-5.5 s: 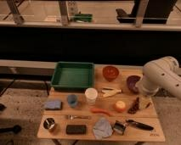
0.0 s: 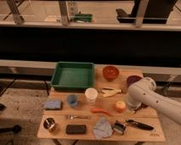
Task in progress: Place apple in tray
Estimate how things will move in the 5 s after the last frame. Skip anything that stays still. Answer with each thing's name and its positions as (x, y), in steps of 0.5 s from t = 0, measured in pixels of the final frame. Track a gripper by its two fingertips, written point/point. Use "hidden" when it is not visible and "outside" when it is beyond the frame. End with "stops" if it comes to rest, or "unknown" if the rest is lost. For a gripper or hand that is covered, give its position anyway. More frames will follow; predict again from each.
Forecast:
robot's right gripper: (127, 117)/(125, 97) (127, 116)/(125, 97) (126, 116)/(125, 98) (126, 116)/(125, 98) (126, 116)/(125, 98) (126, 115)/(125, 97) (125, 115)/(123, 97) (123, 114)/(121, 96) (121, 113)/(120, 96) (122, 115)/(121, 98) (123, 116)/(122, 99)

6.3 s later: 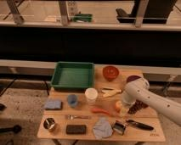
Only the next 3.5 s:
red-yellow apple: (120, 106) (120, 106) (120, 106) (120, 106) (121, 106) (122, 106) (123, 105) (124, 105)
robot's right gripper: (121, 114)/(120, 97) (121, 114)/(120, 96) (121, 112)/(120, 99) (120, 107)/(119, 105) (120, 107)/(120, 106) (120, 105)/(120, 104) (120, 103)/(119, 101) (123, 106)/(123, 104)

